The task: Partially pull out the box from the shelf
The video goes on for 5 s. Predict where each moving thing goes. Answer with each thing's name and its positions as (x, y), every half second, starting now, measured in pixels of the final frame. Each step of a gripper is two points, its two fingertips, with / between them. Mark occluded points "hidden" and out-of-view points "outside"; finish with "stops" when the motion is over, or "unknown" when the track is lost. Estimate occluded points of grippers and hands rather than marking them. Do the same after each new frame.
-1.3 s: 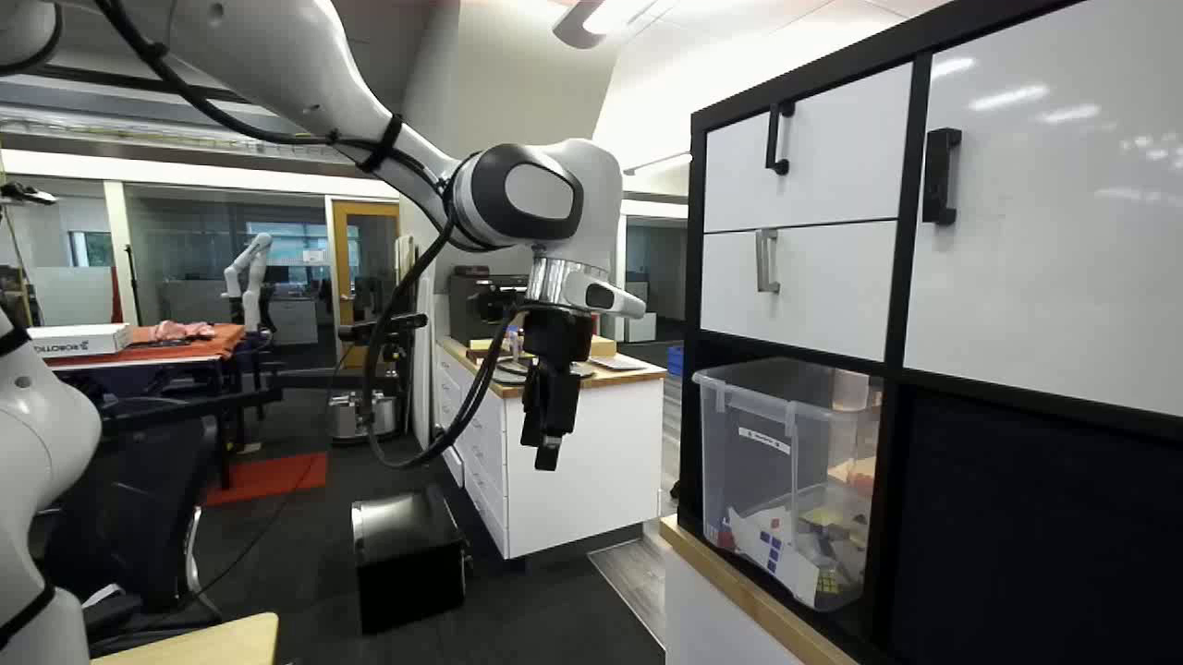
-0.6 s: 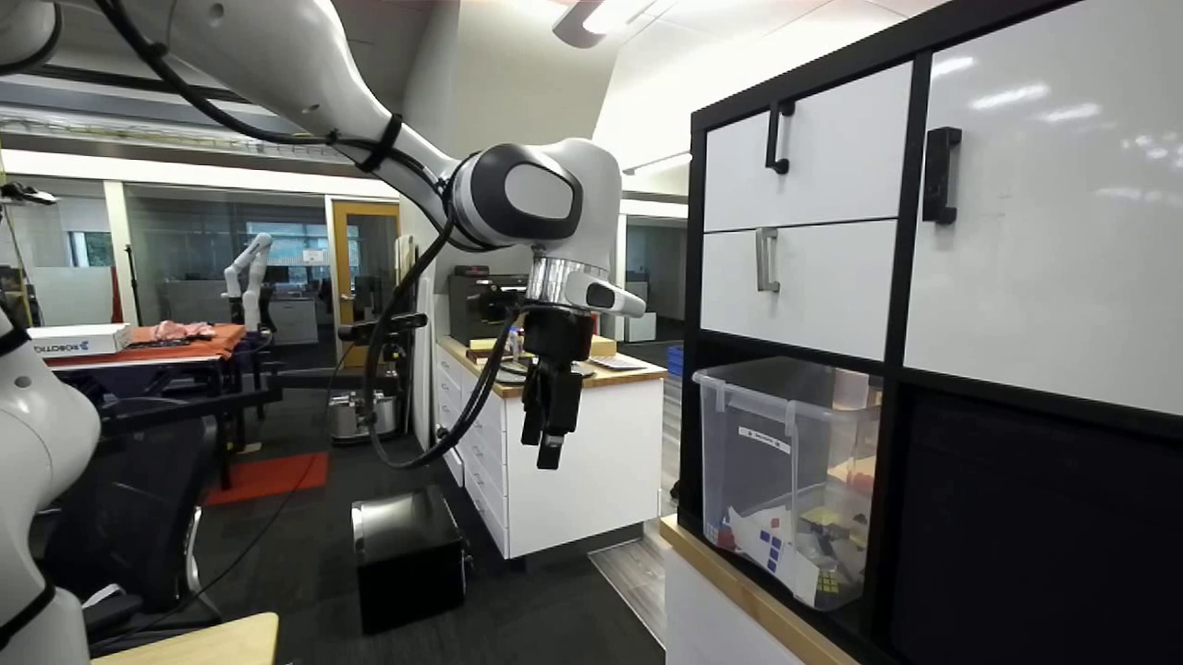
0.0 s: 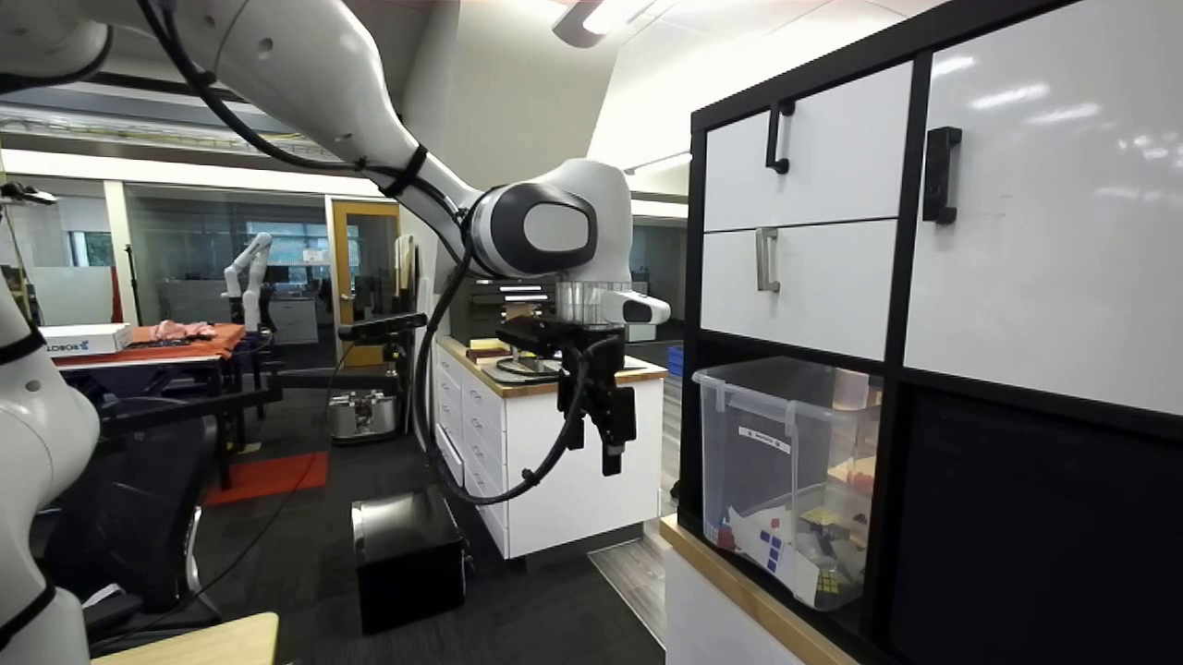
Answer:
gripper: (612, 473)/(578, 450) (671, 453)/(619, 440) (698, 434)/(641, 427) (705, 427)/(648, 423) (719, 387)/(662, 401) (728, 365)/(674, 388) (736, 369)/(686, 396) (743, 371)/(697, 402) (738, 385)/(700, 411) (721, 392)/(704, 404) (707, 400)/(699, 406)

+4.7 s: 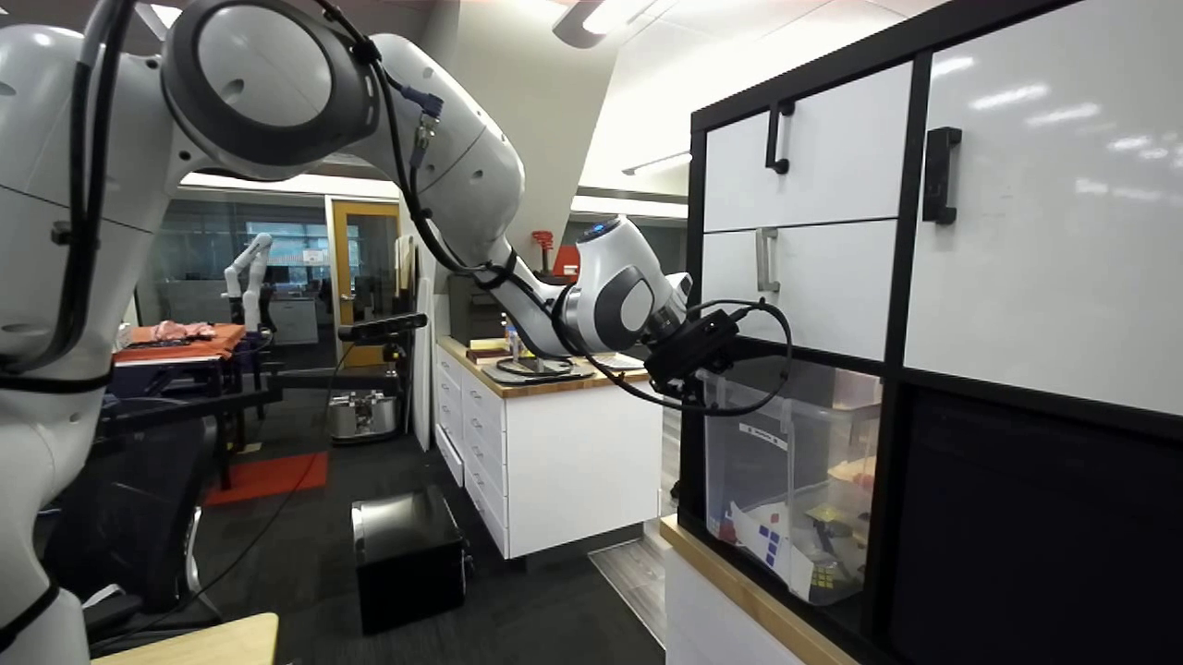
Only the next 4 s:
clear plastic storage box: (793, 473) (785, 480) (778, 487) (771, 493) (767, 495) stops
gripper: (715, 395)/(704, 403) (702, 403)/(694, 409) (681, 412)/(673, 417) (661, 417)/(653, 422) (647, 424)/(637, 429) (659, 398)/(625, 417) (666, 379)/(614, 409) (668, 372)/(613, 400) (682, 346)/(618, 366)

